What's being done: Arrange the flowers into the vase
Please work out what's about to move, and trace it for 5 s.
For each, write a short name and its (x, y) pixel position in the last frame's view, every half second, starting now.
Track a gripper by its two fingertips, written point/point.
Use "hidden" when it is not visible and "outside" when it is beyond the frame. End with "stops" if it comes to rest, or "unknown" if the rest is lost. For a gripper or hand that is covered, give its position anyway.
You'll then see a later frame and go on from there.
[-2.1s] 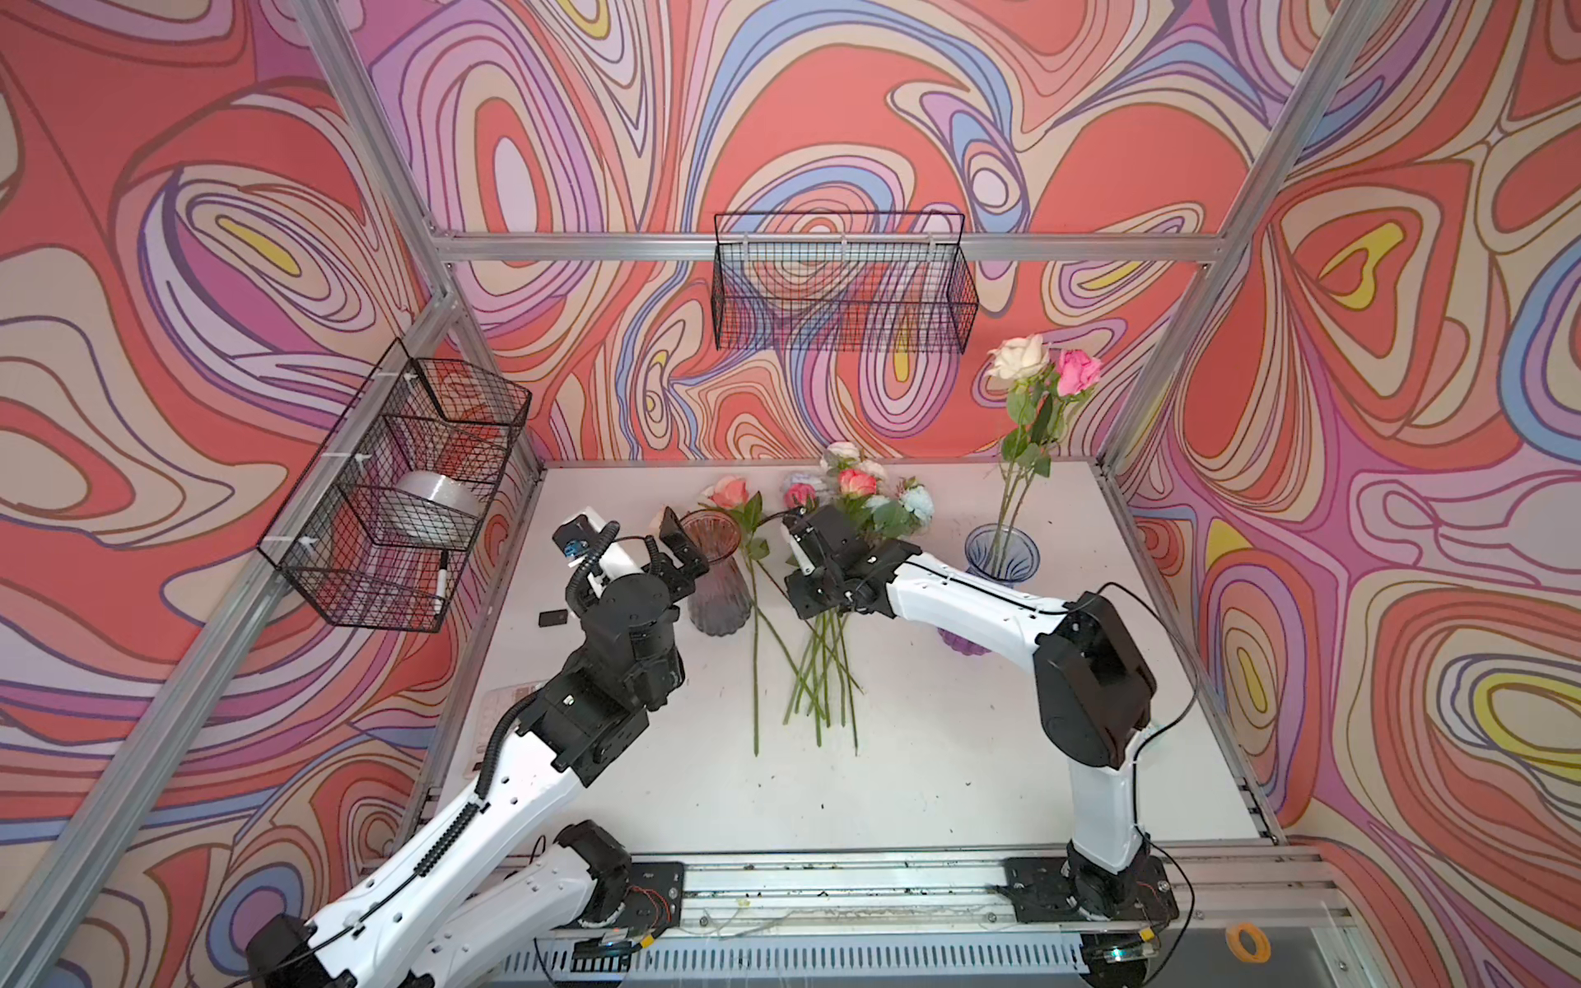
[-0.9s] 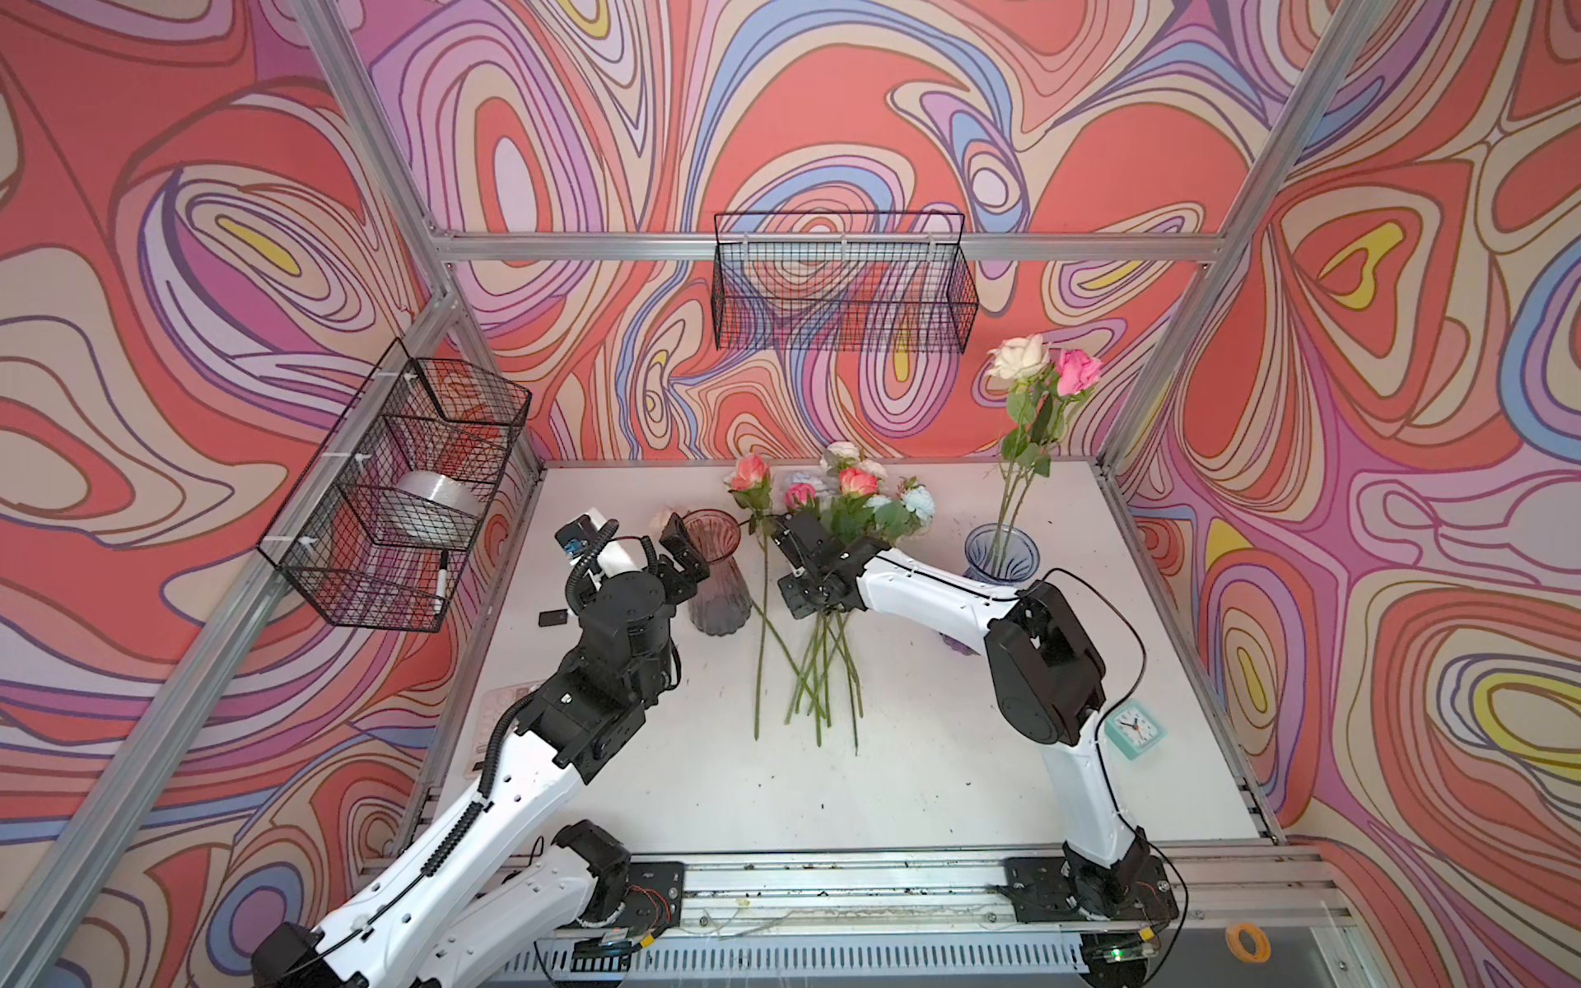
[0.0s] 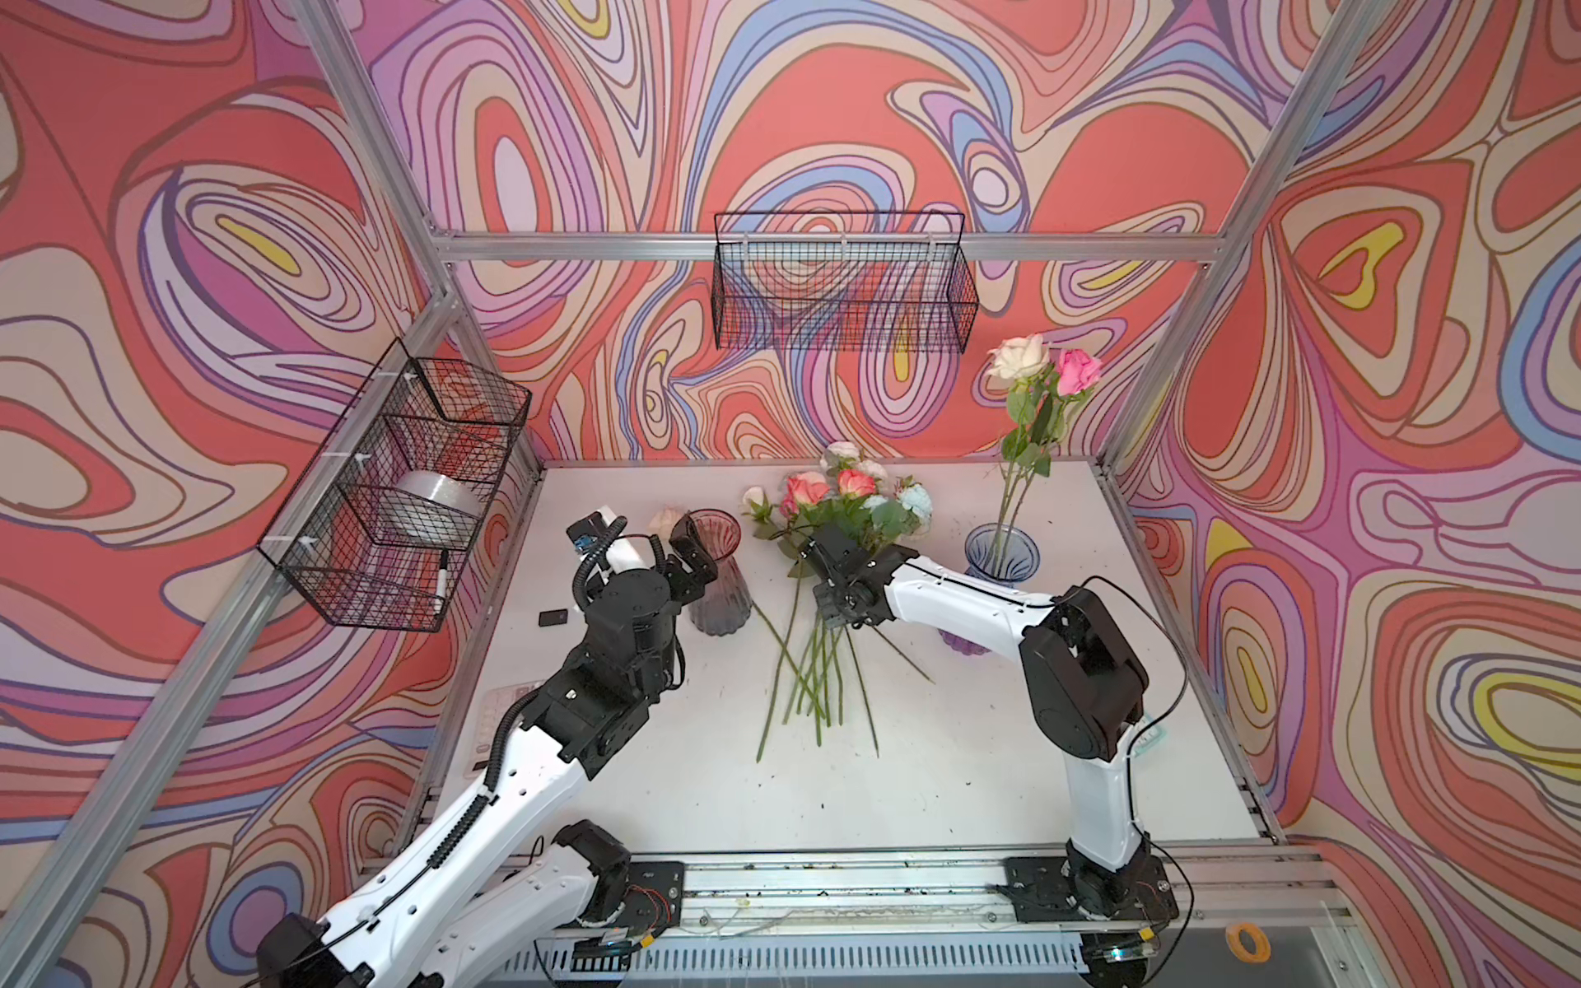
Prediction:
coral pink rose: (793, 588) (793, 588) (793, 588) (793, 588) (797, 539) (841, 445) (933, 360) (1008, 297) (1085, 289) (1071, 357) (1046, 391)
robot's left gripper: (629, 548)/(687, 518) (632, 547)/(690, 519) (633, 547)/(691, 519) (635, 547)/(693, 520) (639, 545)/(697, 518) (738, 527)/(788, 522) (887, 599)/(917, 613) (911, 626)/(938, 641) stops
robot's right gripper: (838, 603)/(852, 598) (788, 582)/(801, 582) (788, 593)/(796, 594) (794, 591)/(794, 591) (791, 551)/(791, 551) (829, 505)/(829, 505) (920, 428)/(920, 428) (981, 371)/(981, 371) (1072, 346)/(1072, 346) (1053, 425)/(1053, 425) (1040, 447)/(1040, 447)

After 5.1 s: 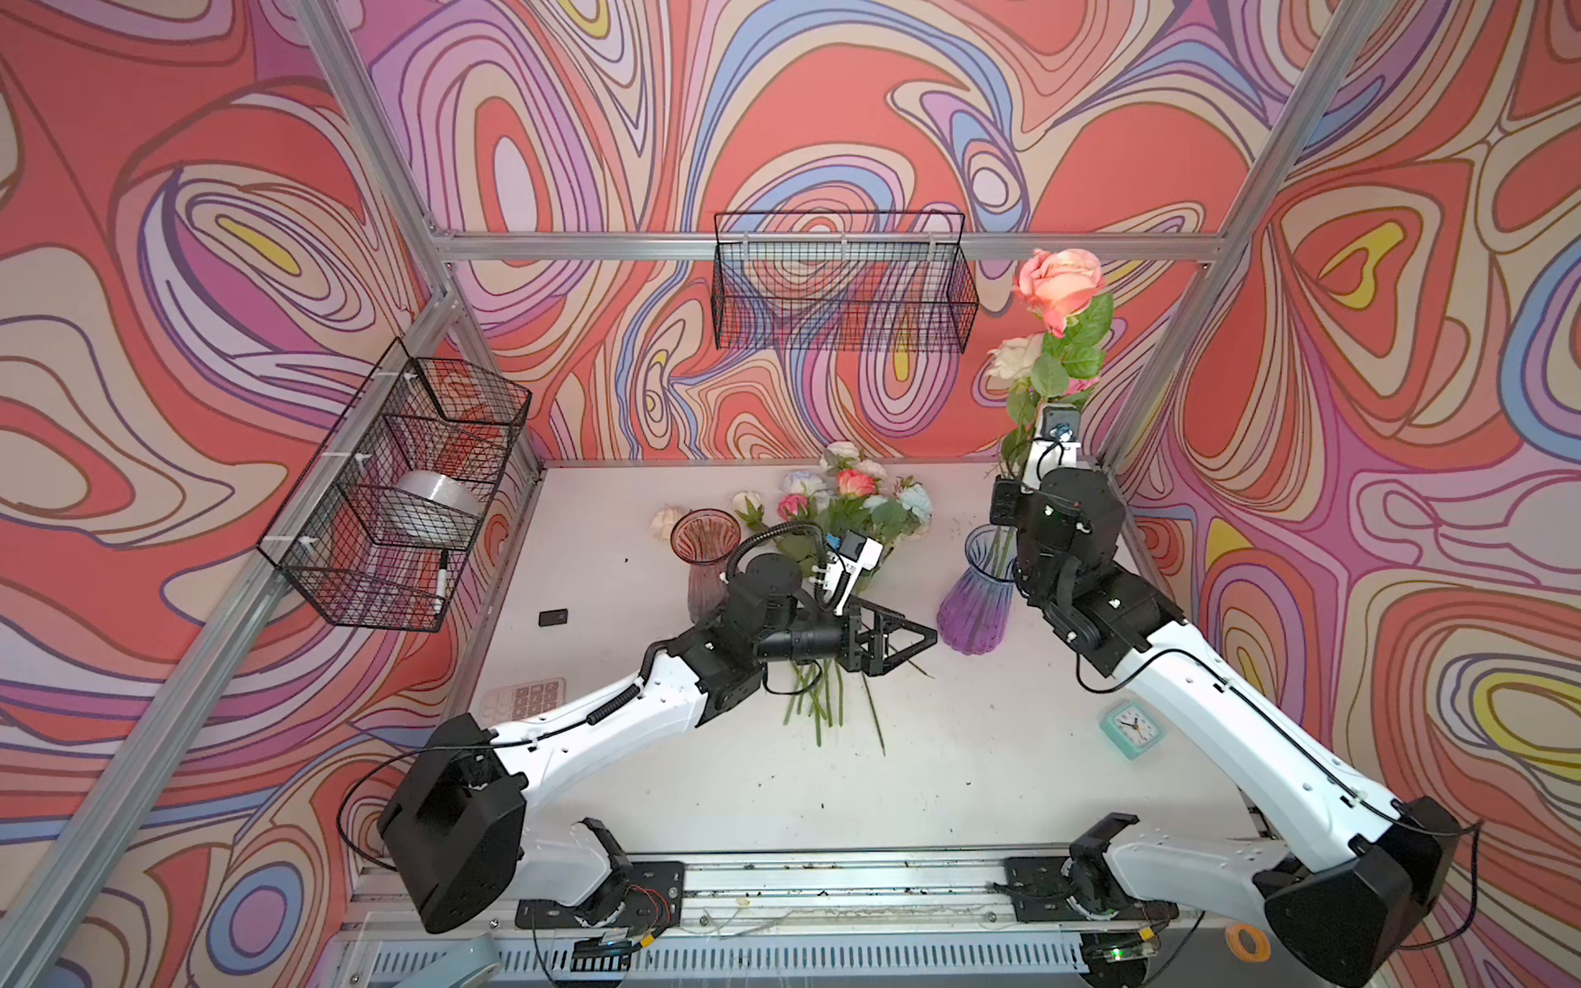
coral pink rose: (1043, 395) (1005, 457) stops
white rosebud: (823, 576) (823, 576) (823, 576) (823, 576) (823, 576) (823, 576) (823, 576) (823, 576) (821, 574) (819, 570) (813, 534)
robot's left gripper: (906, 622)/(934, 639) (905, 624)/(934, 641) (883, 605)/(919, 630) (724, 540)/(792, 538) (592, 553)/(656, 516) (612, 550)/(673, 518) (626, 549)/(687, 520) stops
robot's right gripper: (1036, 450)/(1036, 450) (1018, 462)/(1030, 463) (1014, 426)/(1042, 425) (841, 504)/(841, 504) (806, 593)/(808, 591) (820, 595)/(823, 593) (825, 597)/(834, 591) (825, 593)/(831, 589) (824, 594)/(827, 592) (823, 595)/(823, 595) (820, 567)/(820, 567)

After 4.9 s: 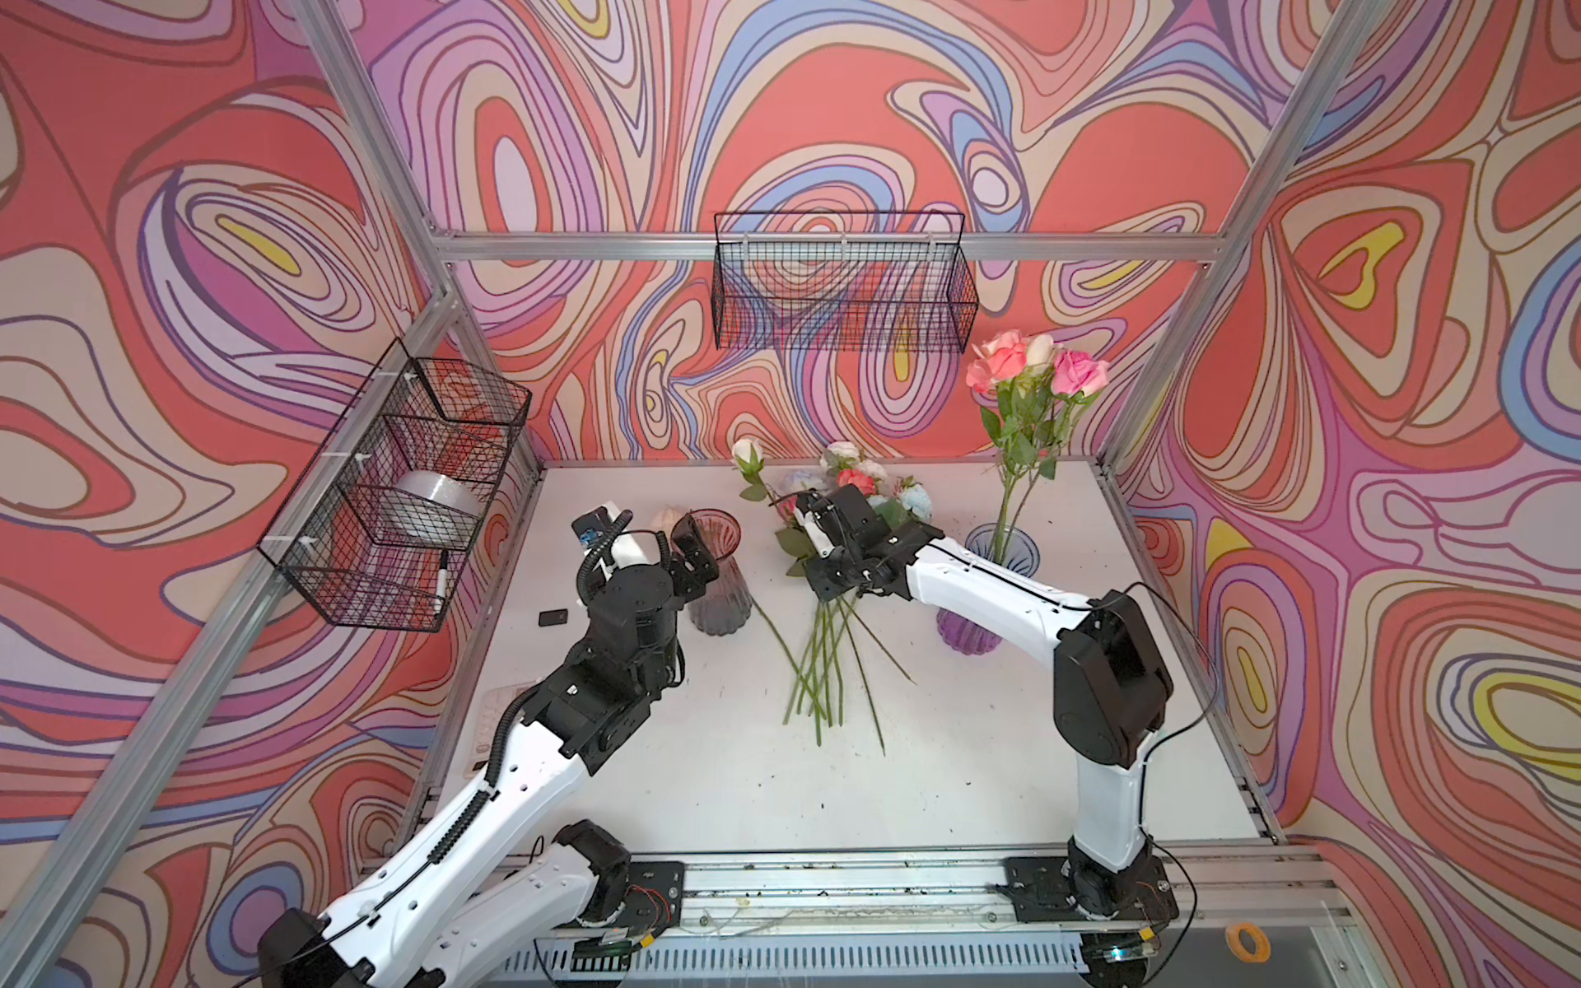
white rosebud: (810, 541) (823, 504) (829, 482) (832, 386) (914, 263) (1061, 273) (1086, 326) (1084, 375) (1050, 477) stops
robot's left gripper: (628, 545)/(689, 517) (672, 539)/(733, 521) (687, 522)/(746, 512) (740, 530)/(793, 530) (829, 557)/(857, 553) (881, 589)/(904, 586) (881, 590)/(904, 587) (885, 593)/(908, 591) (882, 595)/(906, 593) (877, 593)/(903, 594) (821, 548)/(861, 556)
robot's right gripper: (819, 570)/(819, 570) (830, 552)/(830, 552) (845, 533)/(845, 533) (860, 475)/(860, 475) (914, 388)/(914, 388) (1033, 396)/(1033, 396) (1065, 423)/(1065, 423) (1044, 468)/(1044, 468) (1034, 488)/(1043, 489) (1039, 491)/(1056, 495) (964, 493)/(975, 493)

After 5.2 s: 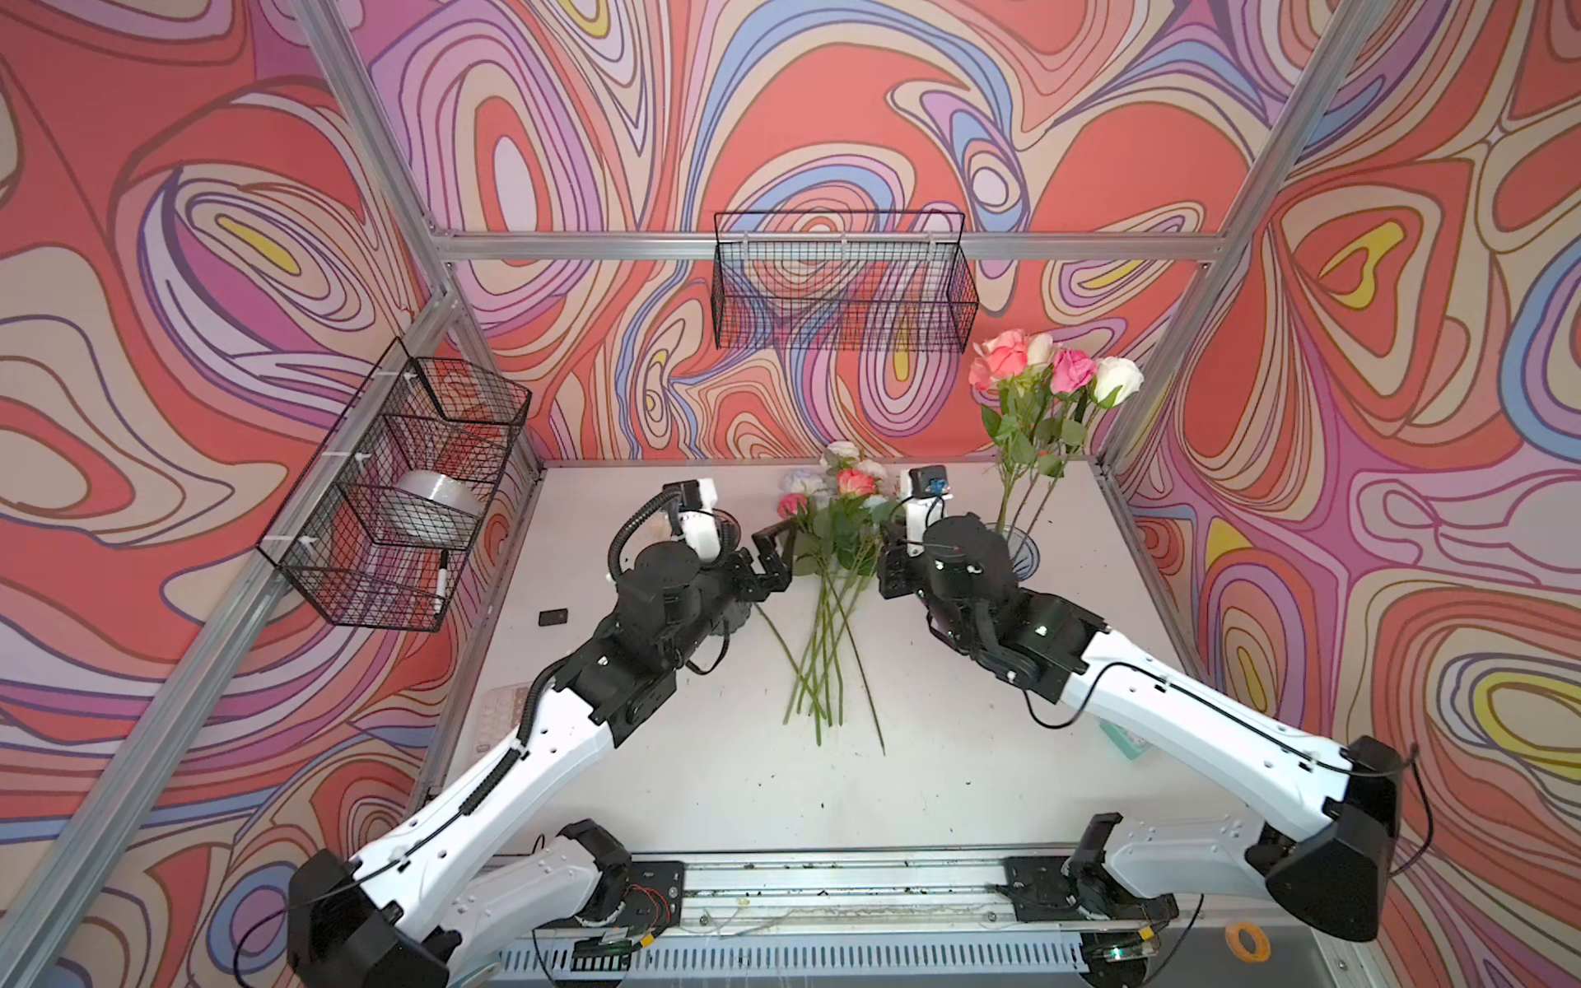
cream rose: (739, 600) (739, 600) (739, 600) (741, 590) (745, 578) (748, 566) (747, 519) (739, 484) (792, 410) (950, 294) (1057, 277)
robot's left gripper: (740, 528)/(794, 524) (649, 547)/(707, 519) (671, 552)/(727, 528) (656, 549)/(713, 523) (655, 549)/(711, 523) (655, 549)/(711, 522) (651, 547)/(708, 521) (646, 541)/(704, 515) (625, 535)/(684, 509) (769, 542)/(809, 542) (859, 578)/(891, 595)
robot's right gripper: (885, 523)/(895, 521) (833, 570)/(841, 569) (829, 590)/(836, 591) (775, 624)/(784, 621) (769, 631)/(772, 630) (777, 617)/(777, 617) (783, 575)/(783, 575) (773, 554)/(773, 554) (788, 545)/(788, 545) (926, 459)/(926, 459) (1062, 434)/(1062, 434)

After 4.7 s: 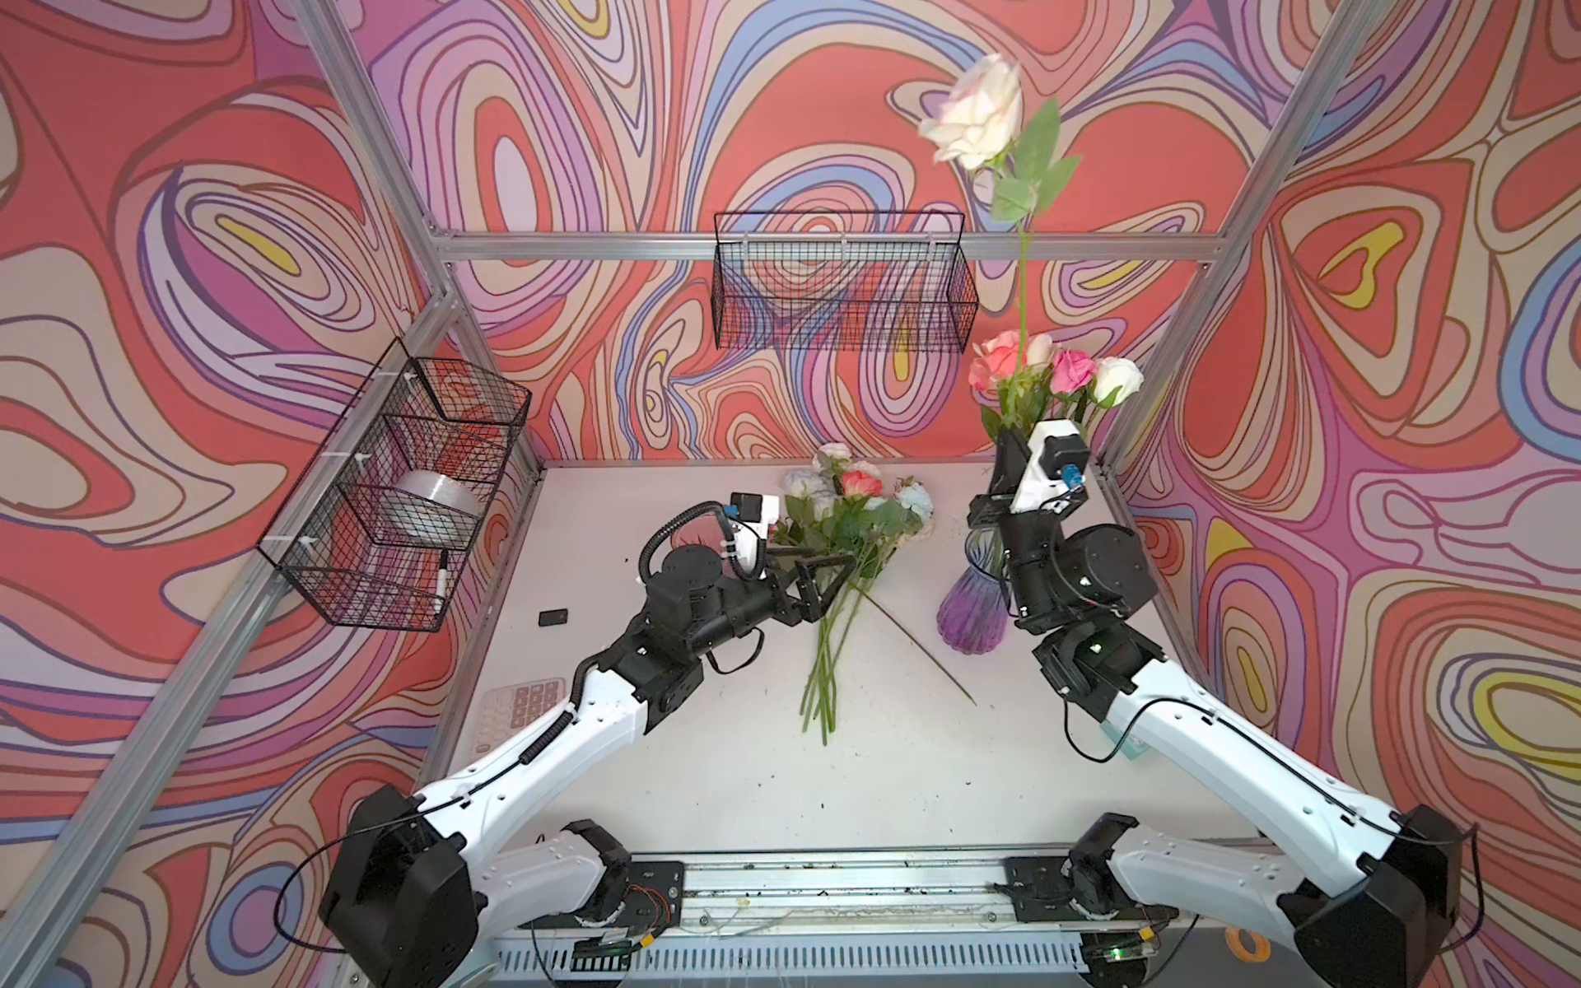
coral pink rose: (1003, 459) (1003, 459) (1003, 459) (1003, 459) (1003, 459) (1003, 459) (1003, 459) (993, 461) (1004, 441) (1033, 383) (1025, 373)
white rosebud: (1055, 469) (1055, 469) (1055, 469) (1055, 469) (1055, 469) (1055, 469) (1055, 469) (1045, 469) (1056, 449) (1077, 398) (1075, 385)
cream rose: (1013, 247) (1087, 296) (1087, 321) (1042, 403) (1027, 448) (1025, 454) (1025, 454) (1015, 456) (1029, 436) (1052, 380) (1050, 370)
purple and blue glass vase: (983, 590) (983, 590) (983, 590) (983, 590) (983, 590) (983, 590) (983, 590) (981, 592) (992, 570) (1010, 511) (1008, 496)
pale peach rose: (1018, 459) (1018, 459) (1018, 459) (1018, 459) (1022, 457) (1023, 457) (1023, 457) (1013, 457) (1026, 439) (1047, 383) (1045, 373)
bright pink rose: (1037, 464) (1037, 464) (1037, 464) (1037, 464) (1037, 464) (1037, 464) (1037, 464) (1028, 464) (1041, 444) (1065, 390) (1060, 378)
robot's left gripper: (815, 553)/(851, 562) (861, 582)/(893, 599) (860, 581)/(892, 598) (860, 580)/(892, 597) (860, 580)/(892, 597) (854, 580)/(888, 595) (854, 579)/(888, 595) (854, 580)/(888, 596) (853, 577)/(888, 594) stops
robot's right gripper: (1001, 428)/(1001, 428) (1058, 456)/(1058, 456) (1047, 471)/(1047, 471) (1015, 507)/(1017, 508) (1012, 527)/(1037, 531) (1038, 503)/(1069, 515) (1028, 557)/(1050, 568) (1022, 564)/(1024, 565) (1033, 541)/(1034, 543) (1052, 480)/(1054, 481) (1040, 463)/(1050, 471)

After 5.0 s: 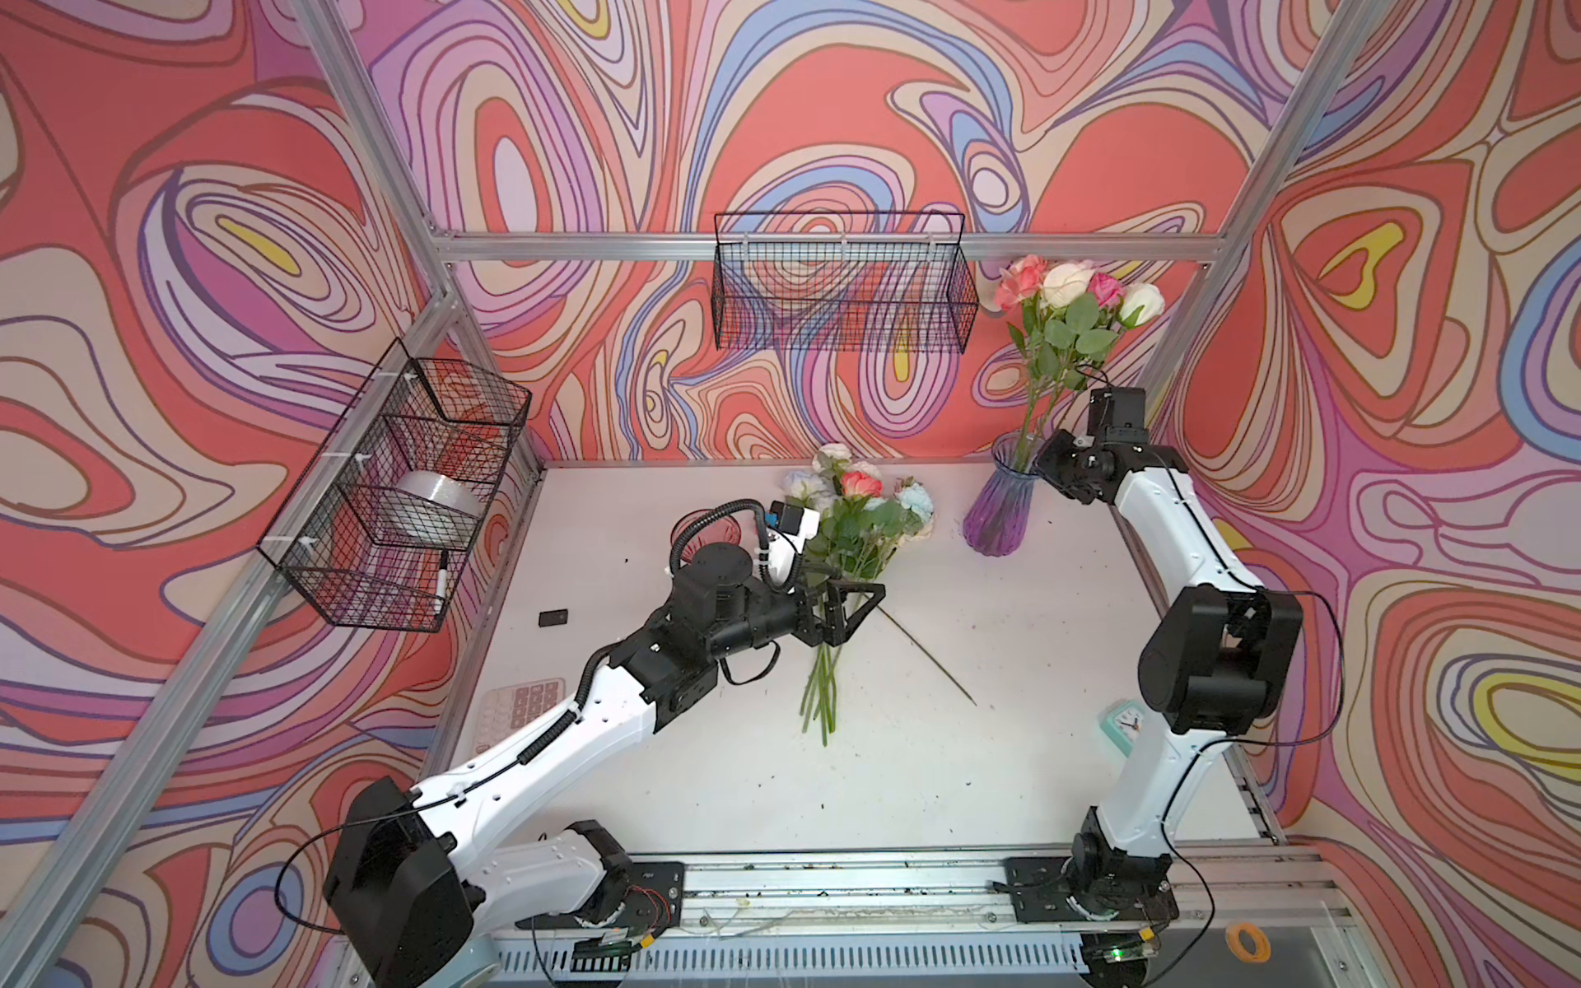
leafy salmon rose: (842, 573) (842, 573) (842, 573) (842, 573) (841, 573) (840, 573) (840, 573) (843, 555) (843, 533) (798, 452) (729, 321)
robot's left gripper: (843, 574)/(882, 592) (822, 565)/(867, 577) (815, 592)/(846, 599) (838, 578)/(852, 584) (825, 592)/(838, 597) (819, 565)/(836, 571) (822, 583)/(833, 587) (824, 590)/(826, 591) (830, 527)/(832, 528) (781, 522)/(782, 523) (693, 370)/(695, 370)
robot's right gripper: (1040, 463)/(1050, 471) (1051, 448)/(1070, 462) (1007, 511)/(1020, 517) (965, 579)/(976, 582) (969, 583)/(983, 587) (963, 585)/(977, 588) (963, 587)/(978, 590) (964, 587)/(979, 590) (968, 584)/(983, 588) (953, 570)/(976, 575) (936, 570)/(947, 572)

